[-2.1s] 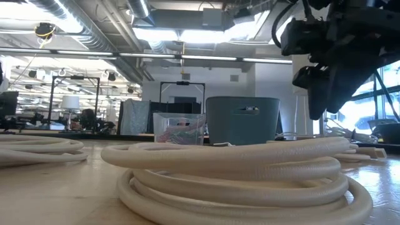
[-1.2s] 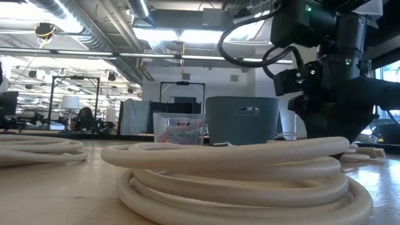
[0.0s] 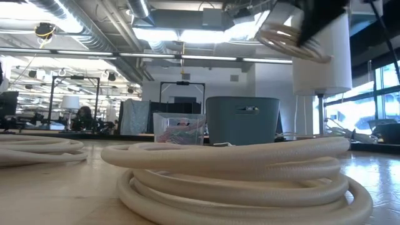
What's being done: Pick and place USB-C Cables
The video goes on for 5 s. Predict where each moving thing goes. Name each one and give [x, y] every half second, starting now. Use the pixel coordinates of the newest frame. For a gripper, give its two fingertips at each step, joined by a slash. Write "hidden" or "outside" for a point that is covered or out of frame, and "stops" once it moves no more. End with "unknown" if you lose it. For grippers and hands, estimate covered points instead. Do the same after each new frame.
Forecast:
coiled white USB-C cable: [292, 43] [271, 69] [249, 95] hidden hidden hidden hidden hidden hidden hidden hidden
robot's right gripper: [297, 46]/[296, 46] [244, 48]/[244, 48] [230, 86]/[230, 87] [229, 121]/[230, 121] [229, 131]/[229, 131] [231, 133]/[232, 133] [228, 103]/[229, 104] [253, 56]/[253, 60] [351, 24]/[343, 37] outside outside

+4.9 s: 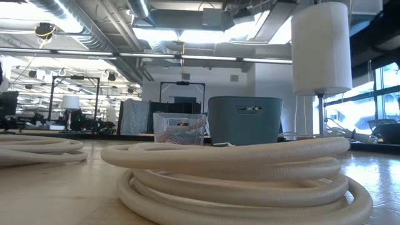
coiled white USB-C cable: hidden hidden hidden hidden hidden hidden [245, 55] [241, 78] [242, 106] hidden hidden
robot's right gripper: outside outside outside outside outside [296, 36]/[296, 36] [257, 45]/[257, 45] [244, 66]/[245, 66] [246, 113]/[246, 113] [247, 127]/[247, 127] [247, 128]/[249, 128]

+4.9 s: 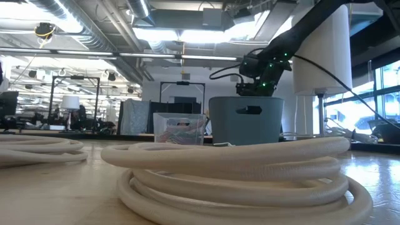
coiled white USB-C cable: [238, 184] [238, 184] [238, 184] [238, 184] [238, 184] [238, 184] [238, 183] [238, 183] [272, 173] [309, 152] [313, 100]
robot's right gripper: [247, 128]/[248, 128] [243, 117]/[245, 118] [241, 113]/[243, 114] [249, 68]/[251, 69] [326, 14]/[320, 27] [307, 24]/[295, 44] [257, 109]/[252, 117] [248, 151]/[244, 155] [242, 156]/[240, 157] [286, 150]/[286, 150] [306, 74]/[306, 74]

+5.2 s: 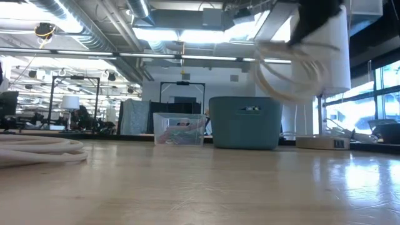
coiled white USB-C cable: [291, 71] [258, 49] [246, 81] [246, 105] [247, 112] stops
robot's left gripper: outside outside outside outside outside outside outside outside outside [166, 9]/outside [78, 87]/[73, 68]
robot's right gripper: [289, 47]/[289, 47] [258, 30]/[258, 30] [247, 67]/[247, 67] [244, 114]/[244, 114] [243, 123]/[244, 123] [244, 94]/[248, 95] outside/[300, 16] outside outside outside outside

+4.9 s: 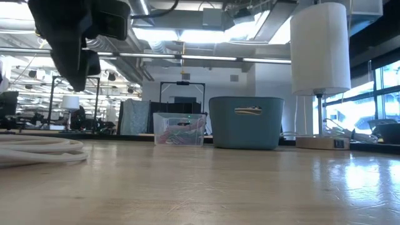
coiled white USB-C cable: [26, 151] [26, 151] [31, 151] [39, 153] [71, 144] [92, 143] [98, 153] [99, 155] [84, 156] [118, 86] [164, 18]
robot's left gripper: [80, 87]/[73, 69] [58, 102]/[44, 90] [53, 159]/[29, 166] [58, 149]/[54, 151] [81, 118]/[81, 118] [147, 58]/[147, 58] [111, 103]/[106, 103] [114, 141]/[108, 143] [104, 162]/[103, 163] [138, 83]/[138, 83] [169, 13]/[169, 11]

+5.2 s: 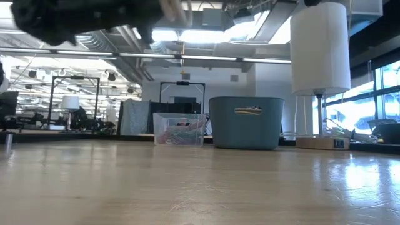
coiled white USB-C cable: [175, 4] [211, 1] [231, 1] [251, 1] [253, 6] [255, 11] [252, 16] [254, 22] [262, 41] [248, 76] [242, 100]
robot's left gripper: outside outside outside outside outside outside [224, 23]/[231, 9] [222, 27]/[229, 17] [214, 34]/[223, 29] stops
robot's right gripper: outside outside outside outside outside outside [270, 21]/[270, 21] outside [274, 20]/[274, 21] [253, 66]/[253, 66] [245, 103]/[245, 103]

